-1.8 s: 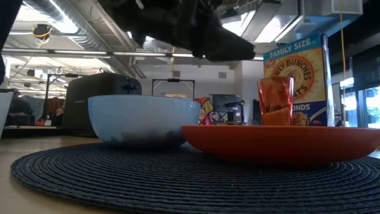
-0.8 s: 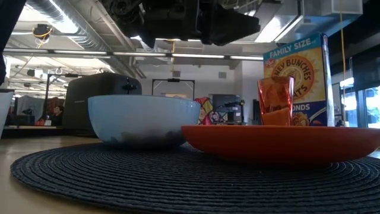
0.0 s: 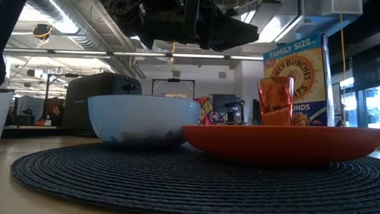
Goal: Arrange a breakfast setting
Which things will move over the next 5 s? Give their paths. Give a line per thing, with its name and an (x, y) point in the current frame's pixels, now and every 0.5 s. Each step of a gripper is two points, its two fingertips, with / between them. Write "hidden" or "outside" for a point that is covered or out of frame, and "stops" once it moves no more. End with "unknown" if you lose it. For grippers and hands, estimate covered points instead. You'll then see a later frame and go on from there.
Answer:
dark red apple: hidden hidden (352, 42) (280, 56) (283, 63) (287, 70) (286, 59) (293, 54) (324, 91) (335, 110) (333, 109)
robot's left gripper: (258, 36)/(257, 31) (259, 33)/(256, 28) (267, 22)/(261, 25) (270, 13)/(265, 34) (265, 32)/(260, 43) (263, 39)/(250, 29) (263, 36)/(249, 15) (259, 48)/(253, 34) (248, 71)/(246, 65) (230, 52)/(230, 50) (217, 54)/(219, 51)
robot's right gripper: outside outside outside (290, 25)/(292, 28) (296, 35)/(296, 36) (299, 43)/(299, 43) (274, 6)/(274, 6) (288, 29)/(288, 29) (321, 64)/(321, 64) (328, 82)/(327, 82) (328, 62)/(317, 69)

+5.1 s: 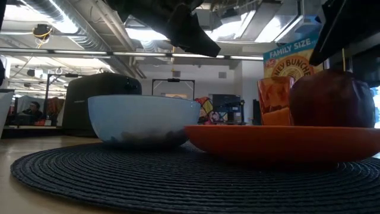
robot's left gripper: (217, 54)/(219, 51) (215, 50)/(218, 44) (172, 33)/(175, 22) (153, 36)/(157, 25) (140, 51)/(147, 38) (139, 58)/(149, 47) (140, 56)/(151, 46) (137, 31)/(149, 22) (123, 45)/(137, 42) (123, 55)/(136, 53) (129, 55)/(141, 51)
robot's right gripper: (325, 56)/(314, 65) (285, 0)/(284, 14) (265, 3)/(267, 10) (224, 10)/(223, 21) (220, 23)/(223, 28) (242, 17)/(249, 17) (246, 21)/(252, 22) (245, 15)/(251, 16) (253, 20)/(260, 17) (257, 34)/(260, 37) (255, 61)/(258, 63)

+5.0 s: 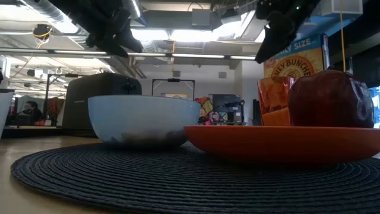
translucent red cup: (276, 106) (276, 106) (276, 106) (273, 106) (246, 82) (226, 84) (227, 89) (228, 95) (229, 99) stops
robot's left gripper: (129, 55)/(141, 51) (130, 55)/(142, 52) (129, 56)/(141, 53) (134, 55)/(145, 51) (146, 55)/(156, 48) (154, 79)/(163, 76) (154, 78)/(163, 75) (154, 78)/(163, 75) (154, 78)/(163, 75) (152, 78)/(161, 77) (148, 73)/(159, 74)
robot's right gripper: (255, 61)/(258, 63) (266, 74)/(267, 76) (267, 92)/(268, 93) (269, 94)/(269, 94) (248, 70)/(248, 70) (228, 66)/(228, 66) (231, 67)/(231, 67) (235, 78)/(235, 79) (232, 76)/(230, 78) (225, 45)/(220, 54) (227, 11)/(223, 20)

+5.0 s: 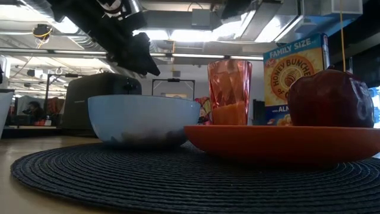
robot's left gripper: (148, 73)/(159, 74) (153, 72)/(164, 70) (178, 26)/(180, 11) (151, 7)/outside (120, 16)/(117, 11) (105, 22)/(105, 21) (93, 24)/(93, 24) (91, 28)/(91, 28) (89, 36)/(89, 36) (87, 49)/(87, 49) (90, 54)/(89, 53)
robot's right gripper: (227, 11)/(223, 20) (235, 15)/(232, 23) (254, 14)/(249, 22) (268, 7)/(261, 16) (273, 23)/(272, 26) (283, 28)/(283, 28) (303, 22)/(303, 22) (305, 40)/(305, 40) (304, 45)/(304, 45) (301, 58)/(301, 58) (301, 59)/(301, 59)

